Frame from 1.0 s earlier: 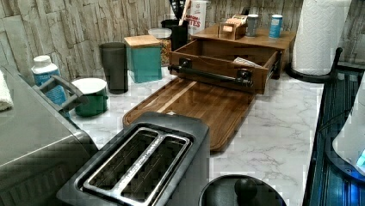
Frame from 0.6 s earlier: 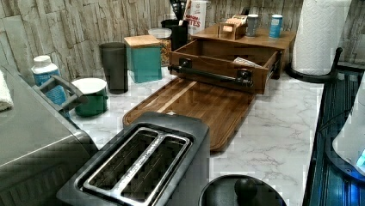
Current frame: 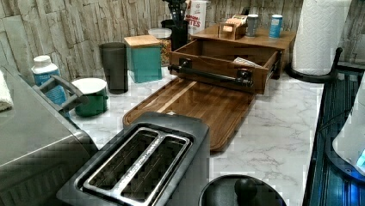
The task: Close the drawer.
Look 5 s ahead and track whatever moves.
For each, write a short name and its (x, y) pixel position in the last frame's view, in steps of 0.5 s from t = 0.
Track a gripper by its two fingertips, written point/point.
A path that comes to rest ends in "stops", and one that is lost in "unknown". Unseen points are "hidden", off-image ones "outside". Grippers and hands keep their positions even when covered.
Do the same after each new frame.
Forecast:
wooden drawer with black handle: (225, 64) (225, 64) (225, 64) (225, 64) (225, 64) (226, 63) (232, 57) (239, 51) stops
black robot gripper: (177, 28)/(180, 27) (179, 43)/(182, 41) (184, 61)/(186, 60) (192, 77)/(194, 75) (197, 84)/(199, 82) (202, 86)/(204, 84) (210, 78)/(212, 77) (220, 67)/(222, 66) (223, 64)/(225, 63) stops

